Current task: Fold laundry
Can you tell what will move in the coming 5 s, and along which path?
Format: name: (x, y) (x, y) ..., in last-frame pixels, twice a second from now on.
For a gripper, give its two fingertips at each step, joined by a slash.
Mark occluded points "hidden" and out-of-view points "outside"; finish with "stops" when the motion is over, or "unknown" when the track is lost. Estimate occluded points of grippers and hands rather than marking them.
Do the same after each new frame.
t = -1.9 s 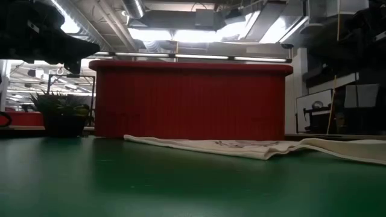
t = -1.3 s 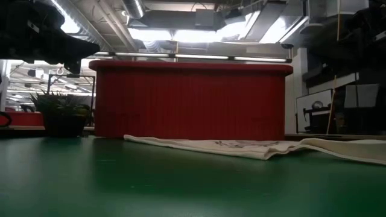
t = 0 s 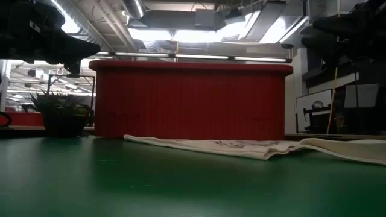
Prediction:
right gripper: (313, 24)/(301, 41) outside outside (218, 28)/(219, 21) (195, 63)/(186, 58) (200, 83)/(193, 79) (205, 97)/(198, 93) (202, 101)/(199, 99) (197, 81)/(194, 79) (189, 50)/(186, 49) (182, 21)/(180, 19)

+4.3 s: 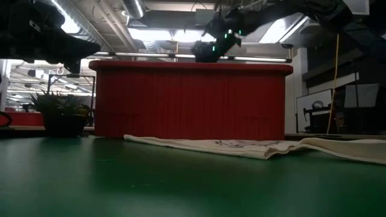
light blue jeans: hidden (176, 54) (180, 45) (181, 43) (181, 43) (183, 43) (184, 38) (190, 35) (199, 33) (202, 34) (202, 35)
left gripper: (101, 46)/(99, 49) outside outside outside (160, 48)/(158, 31) (164, 58)/(160, 40) (165, 40)/(162, 33) (152, 10)/(150, 7) outside outside (141, 2)/(140, 0)
right gripper: (194, 70)/(192, 68) (182, 28)/(180, 27) (181, 12)/(180, 10) (181, 8)/(180, 7) (181, 8)/(180, 7) (181, 8)/(180, 7) outside outside outside outside outside

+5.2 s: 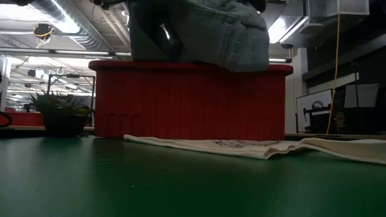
light blue jeans: (201, 35) (200, 36) (199, 38) (188, 40) (188, 40) (188, 40) (188, 40) (187, 39) (185, 38) (196, 35) (215, 31)
right gripper: outside outside outside outside (289, 55)/(286, 41) (279, 60)/(280, 44) (269, 84)/(265, 68) (241, 72)/(243, 56) (236, 64)/(235, 56) (255, 41)/(253, 38) (291, 19)/(289, 16)

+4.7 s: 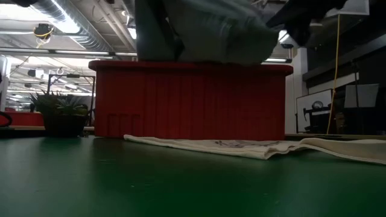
light blue jeans: (203, 33) (223, 31) (231, 30) (236, 30) (242, 47) (244, 67) (242, 70) (242, 70) (241, 68) (239, 49) (238, 35)
cream canvas tote bag: (256, 148) (262, 148) (270, 149) (275, 149) stops
left gripper: outside outside outside outside (172, 6)/(164, 7) (177, 17)/(167, 22) (180, 41)/(169, 46) (176, 52)/(168, 55) (171, 46)/(169, 47) outside outside
right gripper: (268, 27)/(266, 24) (306, 13)/(305, 10) outside outside (348, 42)/(345, 39) (353, 65)/(349, 63) (353, 69)/(349, 67) (353, 69)/(349, 67) (352, 68)/(348, 66) (353, 57)/(348, 54) (355, 47)/(351, 44)

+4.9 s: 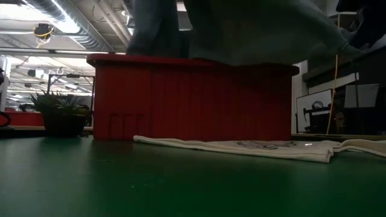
light blue jeans: (238, 33) (236, 43) (234, 52) (232, 61) (231, 74) (230, 87) (229, 92) stops
left gripper: outside outside outside outside outside (191, 55)/(186, 58) (188, 49)/(181, 55) (170, 47)/(162, 52) (160, 51)/(153, 54) stops
right gripper: (353, 47)/(349, 44) (361, 48)/(357, 46) (369, 50)/(364, 47) (376, 51)/(372, 49) stops

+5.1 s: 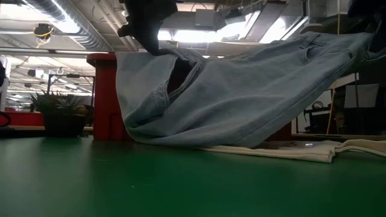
light blue jeans: (229, 92) (222, 87) (208, 69) (181, 61) (155, 73) (158, 85) (164, 91) (169, 95) (169, 95) (169, 95) (170, 92)
left gripper: (159, 55)/(156, 56) (145, 28)/(141, 28) outside outside outside outside (34, 16)/(28, 15) (67, 15)/(66, 12) (96, 26)/(99, 21) (99, 44)/(103, 40) (107, 44)/(111, 40)
right gripper: (374, 52)/(370, 49) (367, 55)/(362, 52) (369, 56)/(364, 54) (372, 58)/(368, 56) (376, 60)/(372, 58) (376, 60)/(372, 58) (376, 60)/(372, 58) (376, 60)/(372, 58) (376, 60)/(372, 58) (376, 60)/(372, 58) (378, 51)/(374, 48)

